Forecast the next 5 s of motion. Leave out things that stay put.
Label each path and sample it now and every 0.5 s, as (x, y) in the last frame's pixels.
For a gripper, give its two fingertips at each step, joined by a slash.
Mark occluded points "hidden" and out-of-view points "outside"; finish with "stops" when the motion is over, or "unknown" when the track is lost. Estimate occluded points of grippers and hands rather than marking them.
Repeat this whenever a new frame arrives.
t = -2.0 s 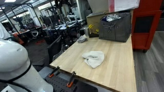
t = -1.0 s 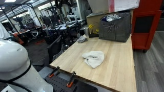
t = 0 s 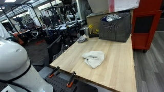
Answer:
off-white towel: (94, 59) (94, 59) (94, 59) (94, 59) (94, 59) (94, 59) (94, 59) (94, 59) (94, 59) (94, 58) (91, 56)
gripper: (75, 19)/(66, 19) (80, 26)/(72, 26) (80, 32)/(74, 31) (81, 32)/(75, 31) (86, 39)/(80, 37) (88, 49)/(83, 45) (84, 54)/(81, 49) (82, 57)/(81, 52) (83, 58)/(83, 55) (84, 53)/(84, 53) (81, 42)/(81, 42)

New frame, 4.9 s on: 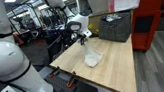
off-white towel: (92, 56) (87, 55) (82, 53) (80, 53) (80, 53) (80, 53) (80, 53) (80, 53) (80, 52) (79, 51) (85, 49)
gripper: (82, 45)/(82, 45) (77, 36)/(77, 35) (70, 37)/(70, 36) (72, 40)/(70, 36) (80, 48)/(78, 43) (83, 54)/(81, 49) (86, 57)/(84, 51) (87, 58)/(85, 54) (87, 56)/(86, 55) (87, 52)/(87, 52) (91, 40)/(91, 40)

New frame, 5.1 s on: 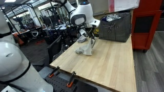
off-white towel: (87, 48) (90, 47) (86, 43) (86, 40) (91, 44) (96, 48) (101, 52) stops
gripper: (93, 39)/(93, 38) (95, 37)/(95, 37) (85, 31)/(85, 31) (83, 24)/(83, 24) (88, 26)/(88, 25) (99, 29)/(98, 28) (101, 32)/(98, 30) (87, 37)/(85, 33) (85, 43)/(84, 38) (88, 51)/(87, 45) (90, 55)/(90, 49)

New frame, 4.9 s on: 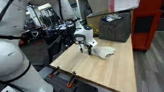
off-white towel: (101, 52) (101, 52) (101, 52) (101, 52) (100, 51) (99, 49) (98, 46) (96, 43) (89, 42) (80, 41) (74, 41)
gripper: (90, 55)/(90, 49) (91, 56)/(91, 50) (91, 55)/(91, 52) (91, 53)/(91, 53) (90, 48)/(90, 48) (90, 41)/(89, 40) (91, 35)/(91, 35) (94, 28)/(93, 28) (89, 24)/(89, 24) (72, 27)/(72, 27) (72, 26)/(71, 26)

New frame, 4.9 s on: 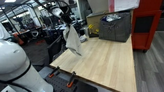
off-white towel: (73, 40) (82, 47) (90, 52) (90, 52) (90, 52) (90, 52) (90, 52) (90, 52) (90, 51) (90, 50) (95, 52)
gripper: (70, 27)/(70, 27) (83, 24)/(81, 23) (86, 32)/(81, 29) (85, 42)/(81, 38) (86, 50)/(83, 44) (88, 60)/(86, 54) (89, 62)/(87, 56) (90, 58)/(89, 54) (90, 54)/(90, 53) (91, 49)/(91, 49) (98, 45)/(97, 45)

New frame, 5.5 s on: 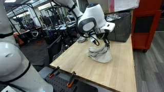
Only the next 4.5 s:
off-white towel: (100, 54) (106, 55) (109, 59) (109, 59) (109, 59) (109, 59) (109, 59) (109, 59) (108, 59) (95, 57)
gripper: (108, 46)/(108, 46) (113, 45)/(113, 45) (111, 45)/(108, 42) (96, 41)/(92, 37) (89, 44)/(85, 40) (93, 49)/(87, 46) (94, 52)/(89, 49) (95, 54)/(92, 52) (93, 53)/(93, 53) (80, 51)/(80, 51)

